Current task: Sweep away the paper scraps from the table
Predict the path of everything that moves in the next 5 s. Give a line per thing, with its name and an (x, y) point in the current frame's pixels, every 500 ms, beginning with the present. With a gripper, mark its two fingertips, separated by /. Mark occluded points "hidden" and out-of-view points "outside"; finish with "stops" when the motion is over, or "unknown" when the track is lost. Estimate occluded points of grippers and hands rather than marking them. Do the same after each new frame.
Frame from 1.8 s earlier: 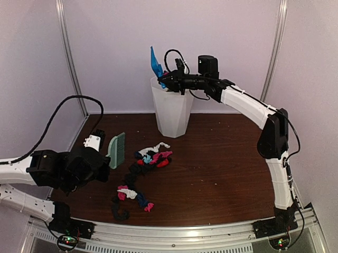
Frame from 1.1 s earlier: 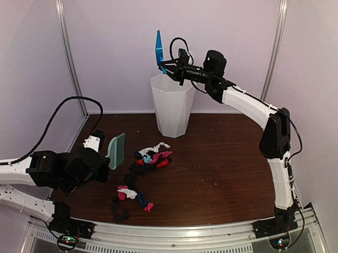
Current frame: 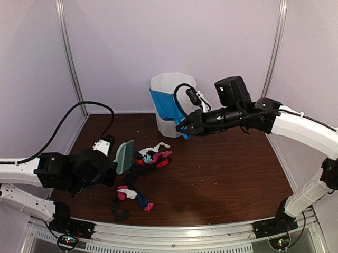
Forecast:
blue dustpan: (168, 108) (188, 156) (186, 171) (185, 181) (188, 185) (193, 190) (201, 195) (204, 209) (197, 216) (190, 218) (187, 213)
green hand brush: (121, 159) (120, 171) (109, 182) (109, 193) (115, 197) (138, 196) (160, 187) (157, 173) (152, 178) (153, 188) (171, 192)
small pink scrap: (149, 207) (149, 207) (149, 207) (149, 207) (149, 207) (155, 208) (171, 207) (177, 206) stops
navy scrap: (142, 200) (142, 200) (142, 200) (142, 200) (142, 200) (152, 201) (172, 197) (179, 196) (180, 196) (180, 196) hidden
curled black scrap: (119, 213) (119, 213) (119, 213) (119, 213) (122, 214) (142, 209) (162, 205) (168, 202) stops
robot's left gripper: (115, 164)/(116, 165) (113, 175)/(114, 175) (102, 184)/(103, 185) (103, 193)/(104, 194) (111, 198)/(112, 199) (136, 196)/(138, 197) (160, 186)/(161, 187) (150, 170)/(151, 171) (140, 180)/(141, 180) (153, 187)/(154, 188) (165, 190)/(166, 191)
robot's right gripper: (177, 129)/(179, 129) (199, 176)/(202, 175) (199, 192)/(202, 190) (200, 200)/(203, 198) (203, 203)/(206, 201) (208, 207)/(210, 205) (218, 212)/(221, 210) (220, 226)/(223, 224) (218, 232)/(220, 229) (210, 229)/(212, 226) (206, 224)/(208, 222)

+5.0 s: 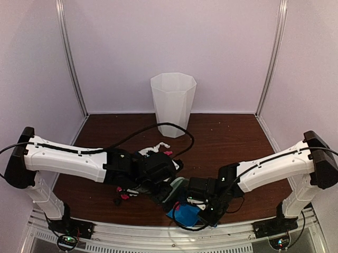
blue dustpan: (186, 213) (185, 209) (183, 205) (181, 199) (174, 183) (166, 163) (155, 134) (145, 105) (150, 85) (156, 66) (158, 58)
green hand brush: (172, 192) (172, 183) (173, 174) (168, 166) (143, 163) (126, 160) (123, 161) (121, 162) (124, 163) (126, 165) (127, 165)
small pink scrap: (177, 207) (177, 208) (177, 209) (176, 207) (169, 193) (161, 173) (151, 142) (141, 110) (147, 89) (154, 72) hidden
navy scrap: hidden hidden hidden (181, 203) (175, 191) (168, 171) (158, 140) (147, 109) (152, 88) (158, 73) hidden
curled black scrap: (168, 202) (170, 202) (172, 202) (173, 199) (167, 185) (161, 165) (152, 134) (144, 104) (151, 85) (157, 70) hidden
robot's left gripper: (166, 190)/(167, 191) (168, 191)/(169, 191) (171, 185)/(172, 186) (156, 167)/(157, 168) (125, 164)/(126, 165) (116, 166)/(117, 167) (113, 167)/(114, 167) (113, 168)/(114, 168) (115, 168)/(116, 169) (120, 170)/(121, 171) (120, 170)/(121, 171)
robot's right gripper: (206, 224)/(208, 222) (203, 221)/(205, 218) (201, 219)/(203, 217) (199, 217)/(201, 215) (191, 209)/(193, 207) (181, 181)/(184, 180) (163, 152)/(166, 151) (154, 124)/(157, 124) (154, 102)/(157, 102) (158, 80)/(160, 82) (159, 71)/(159, 74)

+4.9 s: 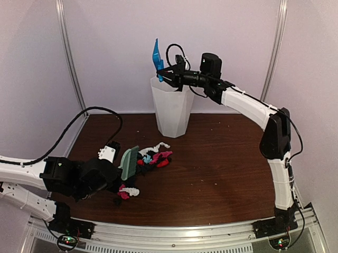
blue dustpan: (157, 58) (159, 56) (165, 63) (177, 126) (188, 173) (188, 185) stops
green hand brush: (127, 165) (127, 164) (125, 161) (121, 160) (120, 161) (120, 161) (120, 161) (121, 161) (124, 160) stops
robot's left gripper: (120, 170)/(121, 171) (119, 169)/(121, 170) (117, 168)/(118, 168) (110, 165)/(111, 166) (111, 167)/(112, 167) (112, 168)/(113, 168) (112, 167)/(113, 168) (112, 168)/(113, 168) (115, 167)/(116, 168) stops
robot's right gripper: (158, 73)/(159, 75) (159, 69)/(159, 72) (166, 78)/(167, 81) (178, 149)/(181, 149) (202, 189)/(205, 188) (200, 204)/(203, 202) (189, 199)/(208, 188) (203, 198)/(219, 189) (193, 205)/(204, 197) (193, 202)/(202, 196) (196, 200)/(204, 194)

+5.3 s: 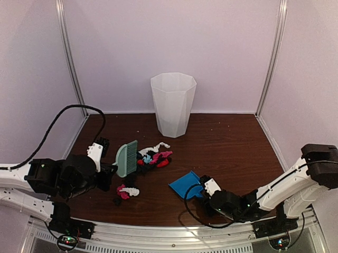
blue dustpan: (188, 187) (188, 187) (189, 185) (187, 185) (190, 189) (194, 194) (197, 198) (195, 196) (192, 190) stops
green hand brush: (124, 160) (124, 160) (124, 160) (133, 151) (147, 151) (163, 156) (171, 158) (168, 157) (173, 165) (181, 174) (184, 174)
long pink scrap: (161, 156) (161, 156) (161, 156) (161, 156) (164, 155) (172, 160) (180, 171) (180, 171) (182, 171) (188, 180) (194, 183)
red scrap: (163, 163) (163, 163) (163, 163) (163, 163) (166, 163) (175, 169) (186, 181) (186, 180) (187, 180) (191, 190) (197, 194)
long black scrap: (154, 164) (154, 164) (154, 164) (154, 164) (157, 165) (166, 173) (177, 184) (176, 184) (177, 183) (179, 190) (185, 194)
robot's left gripper: (115, 167)/(116, 168) (115, 167)/(116, 168) (115, 167)/(117, 168) (125, 152)/(126, 153) (150, 152)/(151, 153) (161, 162)/(162, 162) (164, 155)/(165, 156) (161, 160)/(162, 161) (168, 165)/(169, 166) (174, 174)/(174, 175) (176, 176)/(176, 176)
robot's right gripper: (197, 199)/(205, 195) (198, 200)/(204, 196) (199, 199)/(202, 197) (196, 196)/(199, 194) (201, 203)/(204, 201) (205, 208)/(208, 205) (210, 212)/(213, 209) (206, 212)/(209, 210) (205, 204)/(208, 202) (203, 203)/(206, 200) (206, 202)/(209, 200)

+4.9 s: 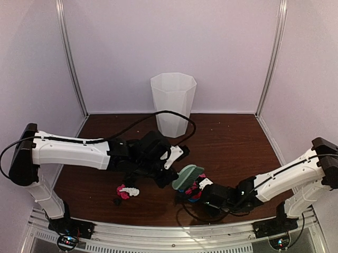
blue dustpan: (193, 189) (193, 185) (192, 183) (187, 176) (179, 163) (173, 144) (168, 121) (164, 101) (161, 88) (161, 81) (161, 71)
green hand brush: (185, 178) (178, 163) (159, 157) (139, 159) (127, 157) (122, 155) (121, 155) (121, 156) (121, 157) stops
long pink scrap: (194, 184) (192, 179) (192, 176) (189, 170) (181, 157) (174, 140) (169, 115) (164, 96) (162, 83) (165, 78) (169, 73)
red scrap: (196, 195) (198, 192) (198, 190) (194, 183) (186, 170) (179, 150) (173, 125) (167, 105) (164, 91) (165, 87) hidden
long black scrap: (185, 195) (186, 192) (185, 190) (181, 182) (173, 168) (165, 148) (160, 123) (155, 102) (154, 88) (159, 80) (166, 69)
robot's left gripper: (176, 177)/(177, 177) (170, 163)/(171, 164) (149, 157)/(150, 157) (130, 163)/(131, 163) (119, 162)/(120, 163) (115, 160)/(116, 160) (114, 160)/(115, 160) (114, 161)/(115, 162) (114, 162)/(115, 163) stops
robot's right gripper: (205, 202)/(208, 200) (205, 201)/(209, 198) (205, 199)/(208, 197) (201, 194)/(204, 191) (192, 181)/(196, 179) (186, 162)/(190, 160) (180, 135)/(184, 134) (172, 115)/(176, 114) (168, 100)/(172, 100) (169, 93)/(172, 93) (168, 83)/(170, 84)

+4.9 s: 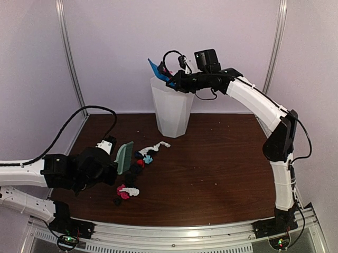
blue dustpan: (161, 73) (162, 62) (165, 70) (163, 64) (164, 60) (172, 93) (194, 134) (202, 155) (205, 157) (210, 168) (211, 180)
green hand brush: (123, 159) (123, 159) (123, 159) (123, 159) (124, 157) (126, 145) (124, 135) (134, 143) (147, 149) (152, 155) (149, 149)
long black scrap: (165, 71) (170, 62) hidden hidden hidden hidden hidden hidden hidden hidden hidden
long white scrap: (154, 149) (154, 149) (154, 149) (154, 149) (154, 149) (154, 149) (154, 149) (155, 149) (160, 150) (163, 159) (164, 162)
light blue scrap: (148, 159) (148, 159) (148, 159) (148, 159) (148, 159) (148, 159) (148, 159) (149, 160) (161, 165) (171, 172) (174, 175)
small dark navy scrap: (138, 155) (138, 155) (138, 155) (138, 155) (138, 155) (138, 155) (138, 155) (140, 156) (151, 161) (160, 171) (162, 175)
small black scrap: (152, 153) (152, 153) (152, 153) (152, 153) (152, 153) (152, 153) (152, 153) (153, 153) (163, 154) (168, 162) (169, 166)
robot's left gripper: (115, 164)/(117, 165) (116, 164)/(117, 164) (116, 164)/(117, 165) (116, 164)/(117, 165) (117, 164)/(118, 165) (120, 146)/(121, 147) (121, 134)/(122, 135) (131, 144)/(132, 144) (141, 149)/(142, 150) (148, 160)/(149, 160) (140, 151)/(141, 151)
robot's right gripper: (168, 85)/(171, 86) (166, 73)/(167, 76) (167, 78)/(167, 81) (166, 73)/(166, 76) (168, 66)/(168, 69) (182, 112)/(184, 113) (206, 156)/(209, 155) (210, 171)/(213, 170) (214, 172)/(217, 171) (219, 183)/(222, 182) (221, 195)/(224, 194)

